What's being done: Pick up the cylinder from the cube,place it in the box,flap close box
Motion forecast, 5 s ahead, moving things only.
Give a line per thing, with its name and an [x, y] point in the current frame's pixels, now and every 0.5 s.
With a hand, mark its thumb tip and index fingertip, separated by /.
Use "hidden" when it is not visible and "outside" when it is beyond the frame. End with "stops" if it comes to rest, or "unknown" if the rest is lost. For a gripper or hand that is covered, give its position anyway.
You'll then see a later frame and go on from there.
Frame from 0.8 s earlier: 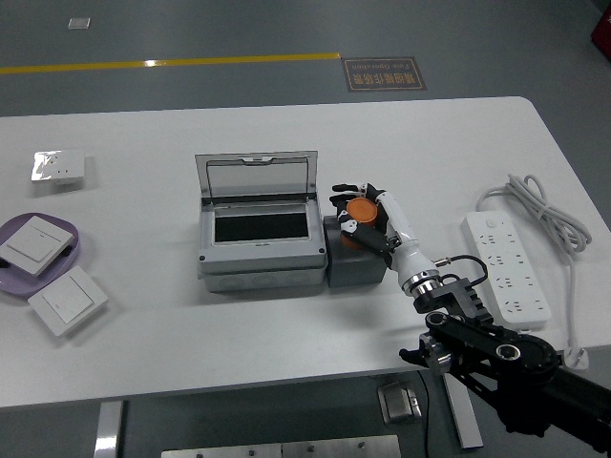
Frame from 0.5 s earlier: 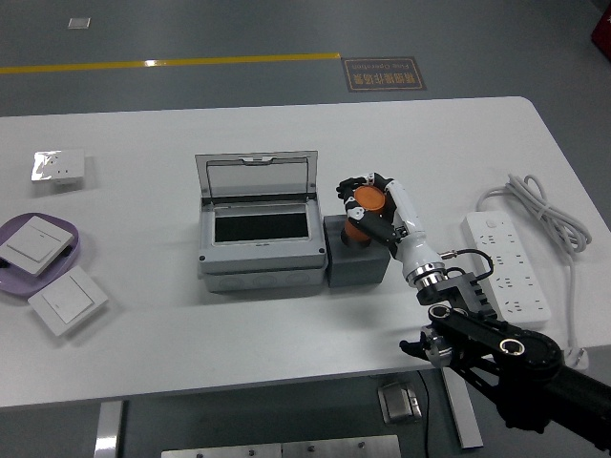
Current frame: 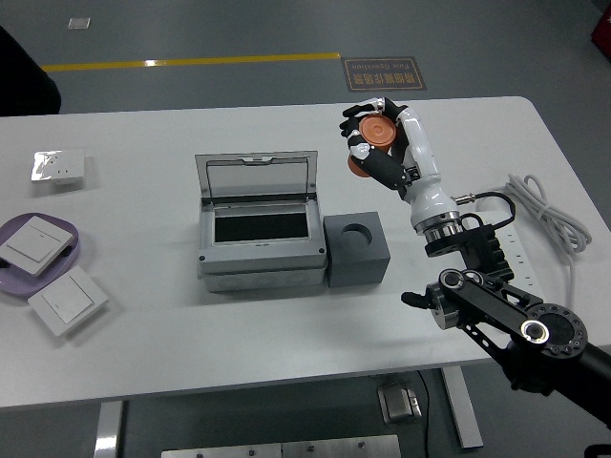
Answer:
orange cylinder: [370, 146] [263, 183] [265, 203] [267, 222] [268, 230] [285, 228] [300, 229] stops
transparent hinged box lid: [257, 176] [257, 176] [257, 176] [257, 176] [257, 176] [257, 176] [257, 178] [256, 181] [258, 197] [261, 217] [261, 219]
black and white robot hand: [352, 136]/[344, 114] [228, 197]/[211, 180] [233, 218]/[220, 198] [234, 239]/[224, 209] [215, 247]/[209, 196] [210, 216]/[211, 167] [242, 143]/[250, 114] [264, 158]/[268, 134] [258, 209]/[258, 184] [272, 222]/[270, 196] [334, 153]/[333, 127]
human hand on the left: outside [87, 85]/[90, 96] [146, 117]/[131, 146] [200, 147]/[171, 191] [225, 167]/[198, 211] [227, 161]/[198, 210] [227, 162]/[198, 210] [227, 164]/[198, 210] [225, 169]/[197, 213] [190, 148]/[174, 179] [121, 95]/[121, 106]
human hand on the right: outside [151, 18]/[160, 22] [231, 85]/[260, 102] [295, 143]/[335, 173] [293, 162]/[322, 201] [292, 159]/[321, 201] [293, 157]/[322, 200] [294, 159]/[322, 200] [295, 163]/[322, 201] [278, 147]/[297, 175] [240, 108]/[244, 120]

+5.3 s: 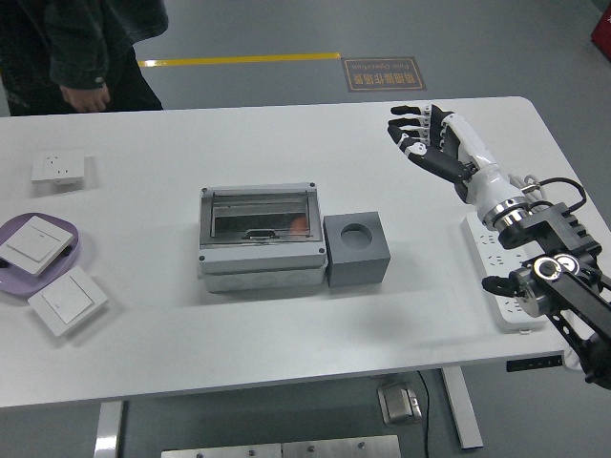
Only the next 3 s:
black and white robot hand: [392, 133]/[391, 111] [435, 139]/[433, 125] [437, 140]/[434, 126] [438, 141]/[436, 128] [440, 147]/[435, 129] [441, 160]/[431, 129] [437, 145]/[440, 120]

